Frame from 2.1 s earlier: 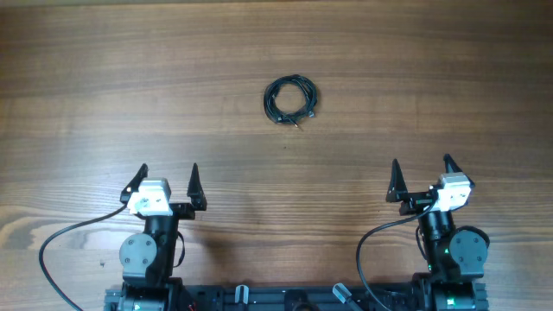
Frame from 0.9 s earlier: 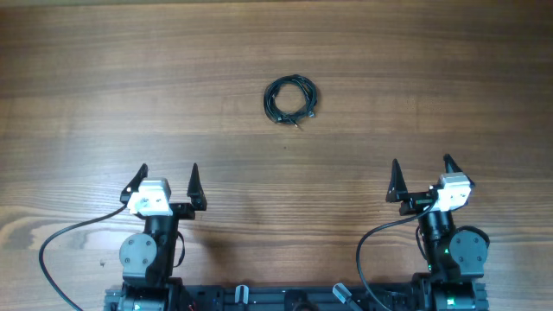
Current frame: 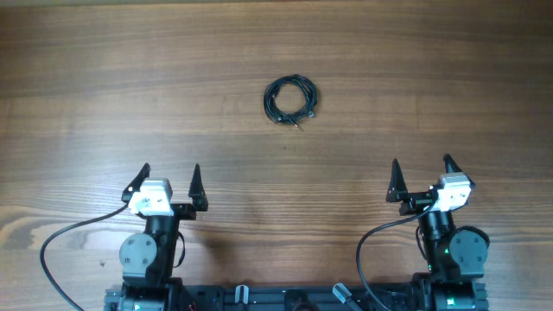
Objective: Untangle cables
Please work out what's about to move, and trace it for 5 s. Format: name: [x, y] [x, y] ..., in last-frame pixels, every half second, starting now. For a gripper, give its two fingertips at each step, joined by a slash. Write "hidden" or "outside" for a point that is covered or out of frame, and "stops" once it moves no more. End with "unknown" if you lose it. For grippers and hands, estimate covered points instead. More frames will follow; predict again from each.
robot's left gripper: [150, 165]/[196, 165] [142, 182]/[189, 180] [92, 211]/[153, 211] [95, 132]/[158, 124] [93, 125]/[156, 118] [82, 126]/[147, 116] [106, 118]/[166, 111] [134, 68]/[189, 65] outside [144, 76]/[197, 77] [196, 128]/[241, 132]
robot's right gripper: [396, 161]/[444, 156] [396, 161]/[444, 156] [396, 161]/[444, 156] [396, 161]/[444, 156] [392, 162]/[438, 156] [450, 201]/[513, 195] [434, 104]/[495, 102] [418, 64]/[474, 59] [463, 7]/[531, 10] [479, 78]/[544, 93] [387, 127]/[429, 134]

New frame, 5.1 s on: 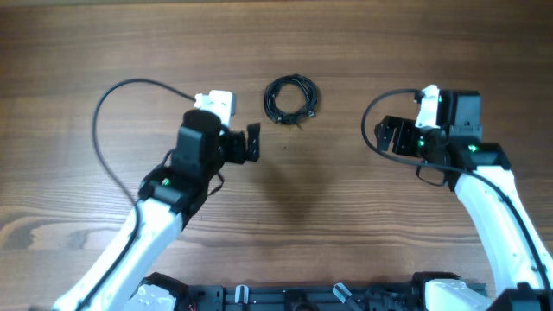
black cable bundle: [290, 100] [290, 100] [290, 100] [291, 100] [294, 101] [275, 88] [257, 74] [282, 75] [291, 64] [299, 105] [279, 117]
robot's left gripper: [214, 121]/[257, 127] [252, 86]/[287, 95] [253, 83]/[282, 89] [272, 96]/[289, 101] [279, 98]/[280, 98] [278, 90]/[278, 90] [239, 15]/[239, 15] [202, 52]/[202, 52] [261, 54]/[261, 54] [248, 55]/[248, 55] [265, 49]/[265, 49]
robot's right gripper: [378, 129]/[416, 135] [368, 135]/[405, 137] [368, 139]/[405, 140] [367, 141]/[404, 142] [367, 143]/[404, 144] [367, 144]/[404, 144] [373, 142]/[412, 148] stops

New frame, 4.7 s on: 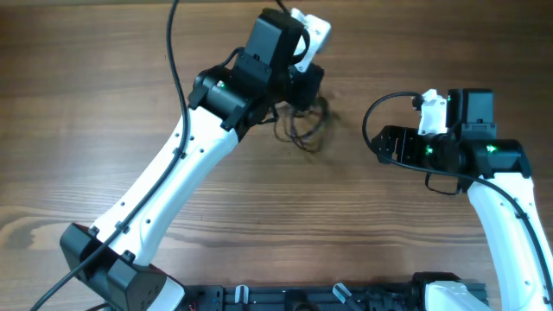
black cable bundle: [302, 121] [264, 115] [233, 110] [233, 110] [233, 106] [232, 88] [256, 83] [297, 92] [296, 98] [295, 104] [321, 112]
robot's left gripper: [314, 72]/[314, 72] [222, 48]/[251, 48] [196, 62]/[219, 59] [251, 94]/[260, 95] [244, 107]/[252, 108] [246, 111]/[246, 111] [216, 48]/[216, 48] [277, 56]/[277, 56] [299, 72]/[299, 72] [300, 73]/[300, 73] [223, 38]/[223, 38]
robot's right gripper: [374, 143]/[413, 148] [374, 143]/[413, 147] [374, 144]/[413, 148] [374, 144]/[413, 149] [374, 144]/[413, 149] [374, 144]/[413, 148] [374, 142]/[414, 146] [373, 140]/[412, 144] [351, 81]/[371, 102] [323, 92]/[323, 93] [377, 128]/[377, 129]

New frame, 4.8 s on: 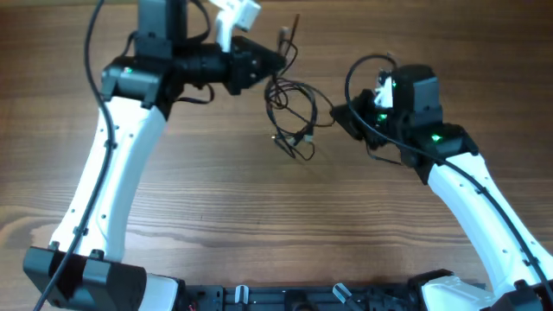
black cable bundle: [294, 108] [361, 118] [395, 119] [362, 117] [329, 126] [330, 126] [331, 126] [332, 126] [314, 108] [317, 130] [319, 134]
robot's left gripper: [282, 60]/[282, 60] [165, 32]/[165, 32] [171, 35]/[173, 35] [198, 51]/[201, 51] [198, 55]/[201, 55] [199, 57]/[201, 57] [200, 61]/[202, 61] [200, 63]/[202, 63] [200, 64]/[203, 65] [203, 74]/[206, 75] [218, 78]/[221, 79]
robot's right gripper: [336, 114]/[336, 114] [426, 131]/[426, 131] [454, 138]/[454, 138] [333, 137]/[333, 137] [314, 147]/[352, 148] [373, 138]/[414, 156] [357, 133]/[383, 146] [359, 133]/[371, 141] [339, 113]/[339, 113] [334, 72]/[334, 72] [375, 66]/[426, 73]

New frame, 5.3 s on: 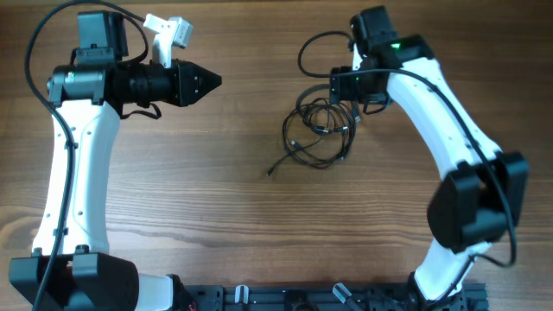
black cable bundle: [319, 132] [319, 132] [319, 132] [326, 110] [403, 151] [266, 125] [294, 133] [301, 133] [300, 122] [289, 97] [285, 118]
robot's left gripper: [218, 79]/[221, 80] [219, 80]/[222, 80] [220, 80]/[223, 81] [213, 81]/[228, 85] [212, 90]/[227, 92] [217, 89]/[232, 92] [252, 104]/[269, 112] [264, 126]/[278, 132] [260, 106]/[260, 106] [152, 66]/[152, 66] [56, 73]/[56, 72]
robot's right gripper: [334, 94]/[368, 95] [320, 115]/[333, 116] [324, 116]/[335, 117] [325, 105]/[326, 105] [382, 89]/[382, 90] [349, 77]/[349, 77] [360, 84]/[360, 84] [367, 87]/[367, 87] [379, 83]/[379, 83] [413, 91]/[413, 91] [463, 126]/[463, 127]

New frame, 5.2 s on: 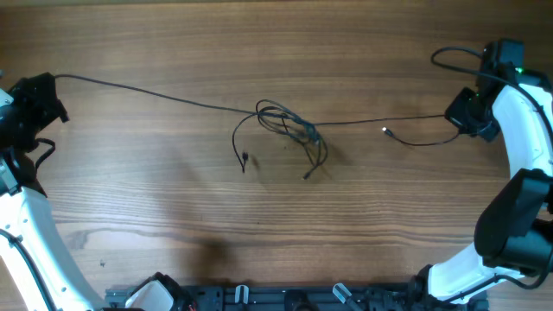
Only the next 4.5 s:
black cable bundle: [283, 126] [261, 134] [264, 134] [268, 133] [304, 132] [341, 136] [305, 163] [307, 164] [320, 143] [336, 109]
robot's left gripper: [49, 76]/[49, 76] [93, 77]/[93, 77] [173, 61]/[173, 61] [171, 72]/[171, 72] [173, 73]/[173, 73] [95, 107]/[95, 107] [107, 109]/[107, 109] [164, 95]/[164, 95] [164, 99]/[165, 98] [210, 108]/[238, 99]
robot's right gripper: [463, 127]/[463, 127] [344, 113]/[369, 110] [280, 116]/[295, 106] [251, 122]/[252, 122] [337, 93]/[337, 93] [478, 130]/[479, 130] [379, 105]/[407, 112] [319, 147]/[340, 150] [319, 155]/[320, 155] [359, 18]/[360, 18]

